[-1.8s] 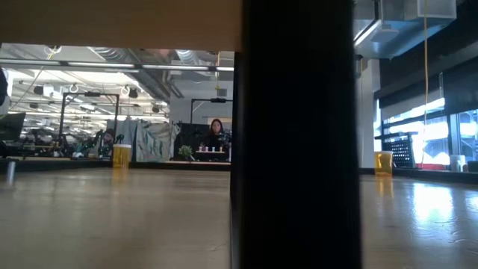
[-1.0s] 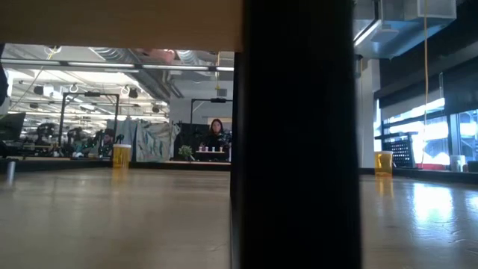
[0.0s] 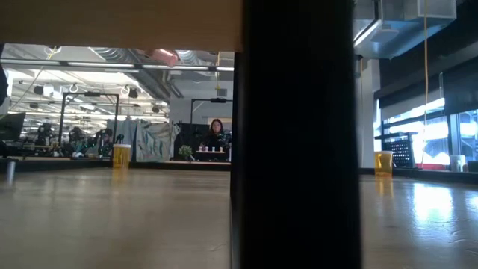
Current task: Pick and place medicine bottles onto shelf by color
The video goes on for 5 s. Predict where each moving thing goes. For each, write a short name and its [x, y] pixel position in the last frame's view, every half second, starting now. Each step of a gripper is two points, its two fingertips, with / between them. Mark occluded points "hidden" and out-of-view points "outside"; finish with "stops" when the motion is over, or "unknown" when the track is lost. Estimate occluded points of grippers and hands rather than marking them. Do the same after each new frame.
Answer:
right gripper: outside outside outside [177, 48]/[180, 36] [171, 54]/[172, 43] [170, 58]/[169, 49] [170, 61]/[170, 51] [167, 68]/[165, 56] [170, 66]/[166, 57] [169, 69]/[165, 58] [165, 74]/[154, 56]

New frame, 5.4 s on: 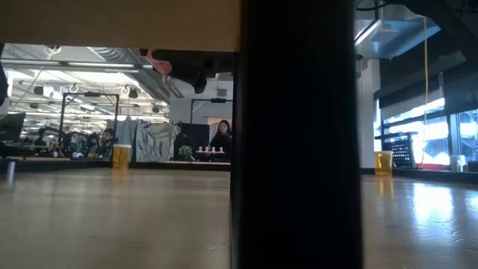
right gripper: [164, 72]/[152, 55] [166, 74]/[154, 60] [164, 71]/[153, 57] [167, 66]/[157, 53] [167, 68]/[158, 55] [177, 44]/[167, 31] outside outside outside outside outside

